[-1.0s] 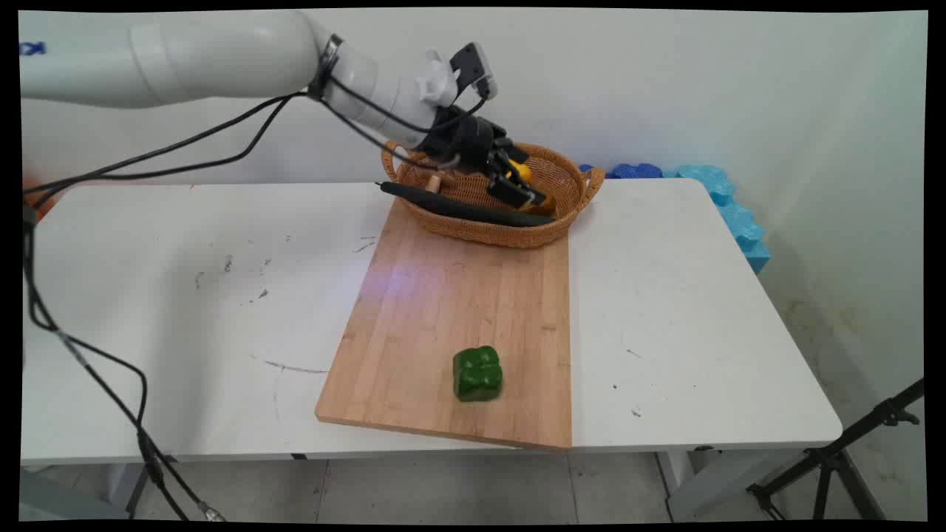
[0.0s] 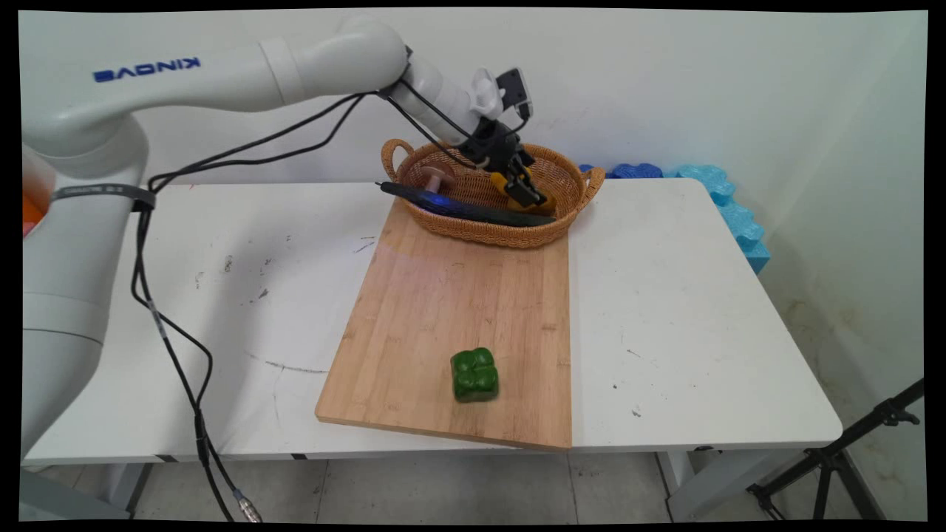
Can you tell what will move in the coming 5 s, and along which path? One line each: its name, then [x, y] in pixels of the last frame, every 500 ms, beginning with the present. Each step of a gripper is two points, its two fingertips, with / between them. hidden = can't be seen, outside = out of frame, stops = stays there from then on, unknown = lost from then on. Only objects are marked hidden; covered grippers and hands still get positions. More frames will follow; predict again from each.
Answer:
yellow-brown potato: [540, 204] [540, 204] [541, 204] [541, 203] [540, 194] [530, 183] [506, 180] [479, 189] [443, 240] [407, 291] [386, 333]
black two-finger gripper: [540, 202]/[535, 166] [544, 216]/[543, 181] [542, 223]/[550, 189] [544, 220]/[551, 190] [543, 213]/[550, 182] [533, 204]/[539, 169] [508, 203]/[515, 165] [480, 213]/[490, 173] [442, 264]/[457, 224] [404, 315]/[424, 275] [382, 355]/[404, 315]

